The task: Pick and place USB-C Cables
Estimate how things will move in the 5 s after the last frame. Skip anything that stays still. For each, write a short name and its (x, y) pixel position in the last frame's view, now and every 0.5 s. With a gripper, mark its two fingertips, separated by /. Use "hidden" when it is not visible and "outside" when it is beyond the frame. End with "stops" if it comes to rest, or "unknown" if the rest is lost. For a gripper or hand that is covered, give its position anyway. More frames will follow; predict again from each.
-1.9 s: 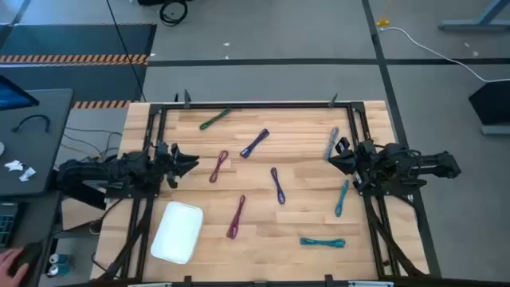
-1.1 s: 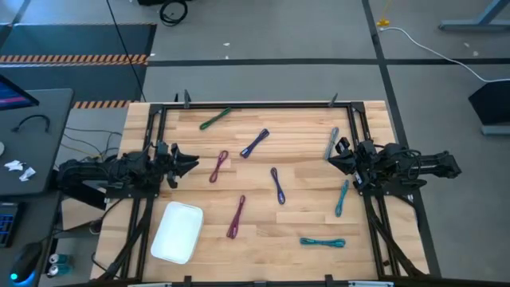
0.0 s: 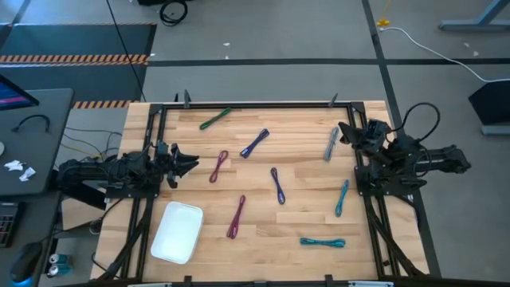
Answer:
dark blue cable: (278, 186) (278, 186) (278, 186) (278, 186) (268, 180) (246, 170) (233, 164) (231, 162) (228, 164) (181, 206) (168, 233)
robot's left gripper: (199, 158)/(199, 162) (199, 158)/(199, 162) (199, 158)/(199, 162) (199, 158)/(199, 162) (198, 157)/(197, 160) (192, 150)/(190, 154) (222, 139)/(224, 152) (232, 145)/(235, 155) (231, 153)/(231, 153) (188, 194)/(189, 194) (176, 222)/(176, 222)
robot's right gripper: (339, 122)/(338, 122) (279, 132)/(279, 132) (264, 171)/(268, 169) (274, 187)/(282, 182) (273, 182)/(273, 181) (235, 168)/(235, 168) (230, 163)/(230, 162) (229, 163)/(229, 162) (231, 165)/(231, 161) (256, 151)/(258, 146) (259, 159)/(261, 153)

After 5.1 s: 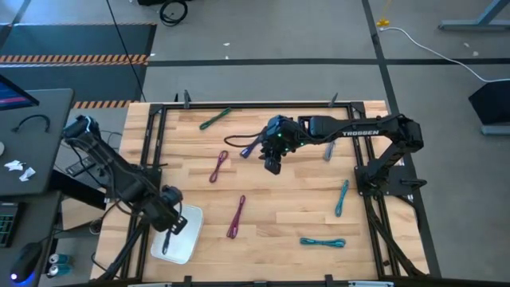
dark blue cable: (168, 237) (166, 234) (176, 230) stops
dark teal cable: (323, 242) (323, 242) (323, 242) (323, 242) (324, 239) (326, 233) (327, 232) (320, 232) (288, 221) (267, 195) (247, 169)
robot's left gripper: (177, 222)/(177, 222) (174, 219)/(175, 220) (177, 219)/(185, 224) (200, 177)/(204, 181) (200, 181)/(204, 186) (199, 188)/(202, 194) (199, 188)/(202, 195) (199, 189)/(202, 195) (202, 186)/(205, 194) (213, 174)/(213, 186) (231, 156)/(233, 173)
robot's right gripper: (259, 159)/(261, 153) (264, 161)/(266, 155) (290, 181)/(291, 174) (325, 253)/(322, 245) (325, 255)/(325, 245) (321, 249)/(321, 247) (325, 235)/(325, 225) (322, 234)/(322, 231) (266, 217)/(266, 216) (229, 149)/(229, 148) (229, 148)/(229, 147)

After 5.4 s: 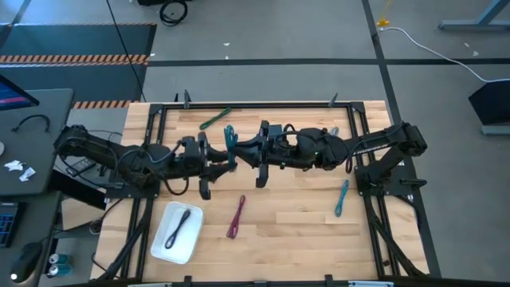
dark teal cable: (231, 147) (203, 172) (187, 200) (180, 230) (192, 230) (198, 231) stops
light teal cable: (342, 199) (342, 199) (342, 199) (342, 199) (342, 199) (342, 199) (342, 199) (342, 199) (333, 199) (324, 199) (292, 183)
robot's left gripper: (237, 156)/(238, 162) (213, 177)/(213, 179) (166, 230)/(166, 231) (179, 240)/(180, 240) (184, 233)/(189, 233) (193, 231)/(195, 231) (197, 171)/(197, 179) (198, 173)/(198, 181) (198, 173)/(198, 181) (198, 173)/(198, 181) (208, 166)/(209, 175)
robot's right gripper: (229, 148)/(229, 147) (235, 150)/(235, 144) (248, 155)/(249, 149) (246, 154)/(247, 148) (246, 151)/(247, 146) (274, 159)/(276, 155) (331, 190)/(335, 186) (338, 203)/(348, 198) (336, 203)/(346, 201) (333, 201)/(334, 201) (264, 186)/(264, 185)

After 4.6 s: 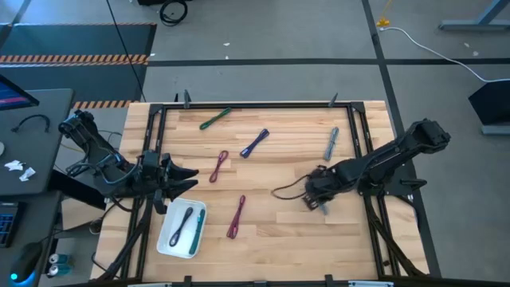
light teal cable: (322, 199) (285, 180) (262, 168) (262, 168) (258, 167) (255, 166) (233, 182) (198, 210) (186, 227) (189, 228) (190, 229)
robot's left gripper: (198, 173)/(198, 181) (215, 165)/(216, 175) (245, 152)/(245, 171) (262, 157)/(261, 172) (265, 163)/(264, 169) (264, 166)/(264, 167) (203, 172)/(204, 173) (192, 216)/(192, 216) (189, 224)/(190, 224) (183, 228)/(191, 229) (201, 196)/(203, 202)
robot's right gripper: (318, 202)/(318, 201) (260, 180)/(260, 179) (259, 173)/(259, 172) (259, 173)/(259, 172) (258, 171)/(258, 170) (259, 172)/(259, 168) (267, 181)/(269, 175) (273, 179)/(276, 174) (273, 179)/(275, 174) (273, 180)/(276, 176) (305, 167)/(310, 164)

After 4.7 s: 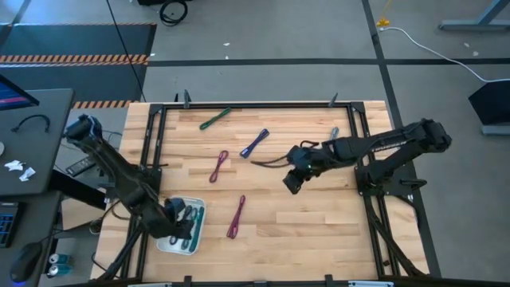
gray cable: (331, 143) (331, 143) (331, 143) (312, 146) (287, 149) (263, 153) (248, 160) (242, 164) (216, 174) (193, 210) (184, 226)
robot's left gripper: (183, 236)/(192, 238) (195, 159)/(198, 168) (195, 156)/(198, 163) (195, 156)/(198, 163) (200, 151)/(203, 157) (217, 149)/(221, 161) (252, 145)/(253, 165) (254, 163)/(254, 164) (222, 164)/(223, 165) (185, 204)/(187, 205) (187, 217)/(190, 218)
robot's right gripper: (283, 181)/(286, 178) (310, 156)/(317, 154) (324, 143)/(335, 143) (328, 153)/(335, 154) (307, 158)/(308, 158) (262, 162)/(262, 161) (246, 167)/(246, 166) (246, 170)/(246, 167) (245, 167)/(245, 164) (245, 162)/(246, 159) (245, 159)/(246, 156)

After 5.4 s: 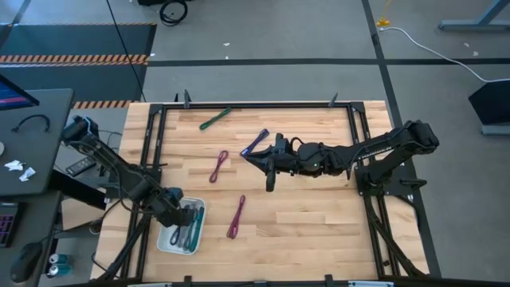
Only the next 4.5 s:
dark blue cable: (254, 143) (254, 143) (254, 143) (255, 143) (260, 151) (264, 167) (242, 166) (233, 159) (233, 160) (225, 166)
robot's left gripper: (177, 223)/(186, 225) (196, 193)/(199, 197) (197, 176)/(200, 181) (197, 175)/(200, 178) (201, 176)/(204, 179) (204, 184)/(207, 188) (207, 175)/(209, 184) (221, 146)/(224, 163) (240, 150)/(240, 161) (236, 163)/(236, 165)
robot's right gripper: (246, 158)/(247, 155) (264, 149)/(264, 149) (252, 145)/(253, 141) (254, 145)/(255, 136) (270, 152)/(269, 148) (273, 173)/(273, 172) (241, 176)/(241, 175) (233, 166)/(234, 165) (234, 165)/(234, 164) (232, 177)/(233, 170)

